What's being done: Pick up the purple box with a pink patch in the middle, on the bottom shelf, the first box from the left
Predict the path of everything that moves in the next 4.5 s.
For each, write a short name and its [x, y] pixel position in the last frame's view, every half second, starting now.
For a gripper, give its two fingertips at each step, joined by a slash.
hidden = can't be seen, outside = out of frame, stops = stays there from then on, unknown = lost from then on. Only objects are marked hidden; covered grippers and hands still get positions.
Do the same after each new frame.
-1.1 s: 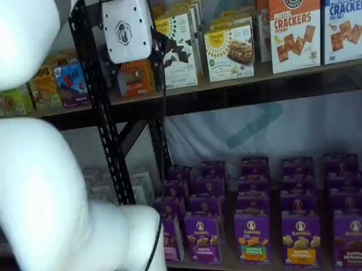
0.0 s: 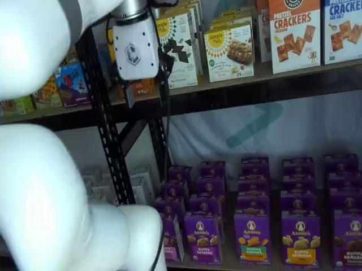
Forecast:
gripper: [132, 103]/[163, 101] [135, 120]/[164, 119] [138, 142]/[165, 141] [141, 157]/[167, 156] [146, 174]/[171, 173] [148, 195]/[172, 193] [148, 211]/[170, 209] [146, 218]/[168, 218] [151, 220]/[172, 220] [156, 217]/[177, 217]

